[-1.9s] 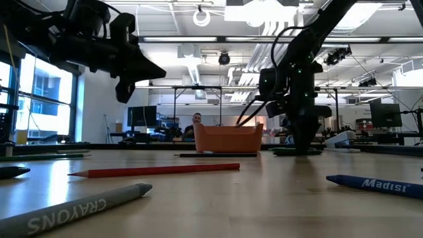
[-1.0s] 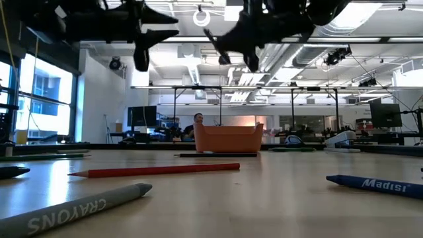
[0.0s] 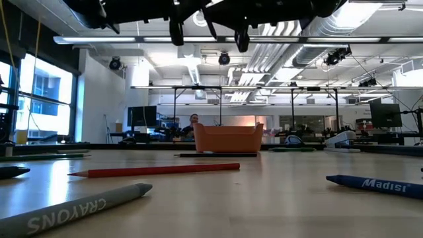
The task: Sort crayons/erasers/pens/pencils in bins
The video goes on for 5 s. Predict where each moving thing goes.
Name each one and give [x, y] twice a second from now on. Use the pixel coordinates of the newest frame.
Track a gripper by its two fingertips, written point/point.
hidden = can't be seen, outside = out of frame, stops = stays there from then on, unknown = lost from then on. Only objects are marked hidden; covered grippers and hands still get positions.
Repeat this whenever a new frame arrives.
dark green crayon: [208, 19] [194, 14] hidden hidden hidden hidden hidden hidden hidden hidden hidden
robot's left gripper: outside outside outside outside outside outside outside [109, 43]/[109, 43] [107, 111]/[107, 111] [91, 134]/[95, 134] [93, 136]/[101, 136]
robot's right gripper: [206, 15]/[206, 17] [207, 28]/[210, 42] [219, 59]/[220, 61] [222, 64]/[222, 64] [223, 66]/[223, 66] [221, 63]/[221, 63] [220, 61]/[220, 61] stops

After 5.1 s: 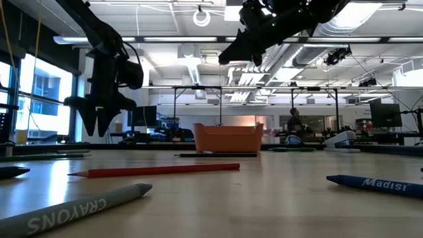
flat white eraser: [73, 151] [73, 151] [73, 151] [78, 151] [90, 152] [98, 152] [103, 148] [113, 139] [157, 119] [208, 96] [225, 108]
robot's left gripper: [91, 135]/[100, 136] [83, 135]/[85, 135] [69, 139]/[70, 139] [69, 152]/[70, 152] [87, 141]/[88, 141] [93, 150]/[103, 152] [99, 157]/[100, 157] [109, 144]/[110, 144] [176, 88]/[177, 88] [214, 86]/[215, 86] [224, 116]/[225, 116]
robot's right gripper: [219, 59]/[219, 59] [231, 57]/[231, 57] [238, 57]/[238, 57] [238, 57]/[238, 57] [238, 56]/[238, 57] [238, 56]/[238, 56] [238, 56]/[238, 56] [237, 56]/[237, 56] [244, 40]/[245, 40] [256, 23]/[256, 23] [256, 22]/[256, 22]

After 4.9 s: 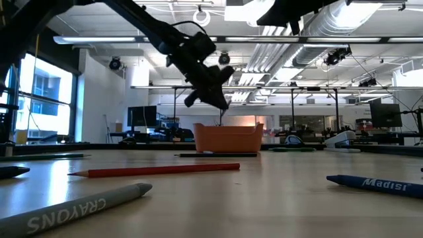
small pale eraser: [208, 153] [208, 153] [208, 153] [208, 153] [208, 153] [208, 153] [208, 153] [208, 153] [211, 153] [208, 128] [209, 81]
robot's left gripper: [226, 108]/[226, 108] [219, 136]/[219, 135] [217, 127]/[221, 126] [211, 98]/[212, 98] [179, 69]/[179, 69] [156, 54]/[156, 54] [150, 45]/[150, 45] [145, 43]/[145, 43] [144, 47]/[144, 47] [143, 51]/[143, 51] [142, 53]/[142, 53]
robot's right gripper: [256, 23]/[256, 23] [254, 18]/[254, 18] [256, 21]/[256, 22] [259, 32]/[259, 32] [247, 43]/[247, 43] [232, 89]/[232, 89] [207, 123]/[211, 125] [207, 153]/[215, 153] [211, 157]/[212, 157] [209, 127]/[209, 127] [209, 80]/[210, 80]

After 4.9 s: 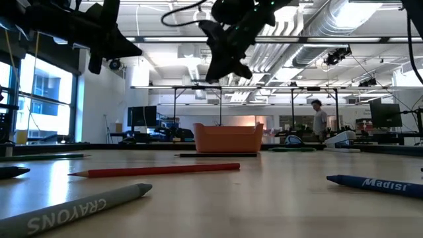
robot's left gripper: [142, 53]/[142, 53] [142, 55]/[142, 55] [141, 55]/[141, 55] [141, 57]/[141, 57] [140, 64]/[140, 64] stops
robot's right gripper: [208, 82]/[209, 82] [226, 111]/[227, 112] [235, 143]/[236, 143] [235, 145]/[240, 145] [225, 100]/[225, 100] [251, 77]/[251, 77] [261, 121]/[261, 123] [235, 147]/[235, 147] [238, 156]/[238, 156] [245, 164]/[245, 163] [245, 160]/[245, 160]

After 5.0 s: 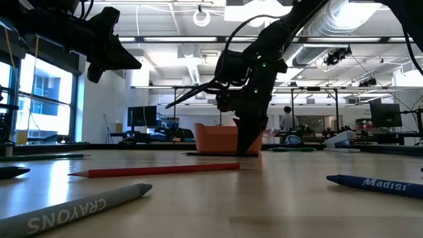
black pencil: [221, 154] [237, 112] [307, 55] hidden hidden hidden hidden hidden hidden hidden hidden
robot's left gripper: [142, 67]/[142, 67] [141, 67]/[141, 67] [142, 66]/[142, 66] [142, 65]/[142, 65] [142, 65]/[142, 65] [142, 65]/[142, 65] [140, 69]/[140, 69] [137, 75]/[137, 75] stops
robot's right gripper: [245, 160]/[245, 160] [251, 112]/[251, 112] [329, 44]/[329, 45] outside outside outside outside outside [286, 40]/[286, 40] [278, 87]/[278, 87] [304, 99]/[304, 99]

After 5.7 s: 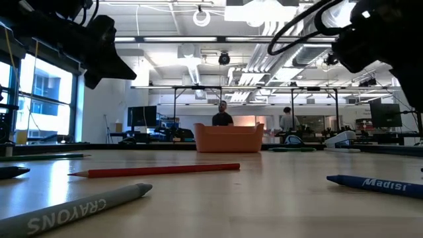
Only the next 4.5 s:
black crayon: [422, 170] [422, 170] [422, 170] [422, 170] [369, 136] [236, 52] [205, 27] [199, 22] [198, 26] [169, 22]
robot's left gripper: [136, 77]/[136, 77] [136, 77]/[136, 77] [136, 77]/[136, 77] [136, 76]/[136, 76] [135, 73]/[135, 73] [147, 41]/[147, 38] [174, 31]/[172, 15] [201, 27]/[199, 11] [209, 21]/[209, 19] [169, 33]/[169, 31]
robot's right gripper: [418, 108]/outside outside outside outside [365, 127]/[366, 128] [227, 39]/[228, 40] [204, 8]/[205, 10] [204, 5]/[205, 6] [204, 3]/[205, 7] [223, 18]/[227, 29]

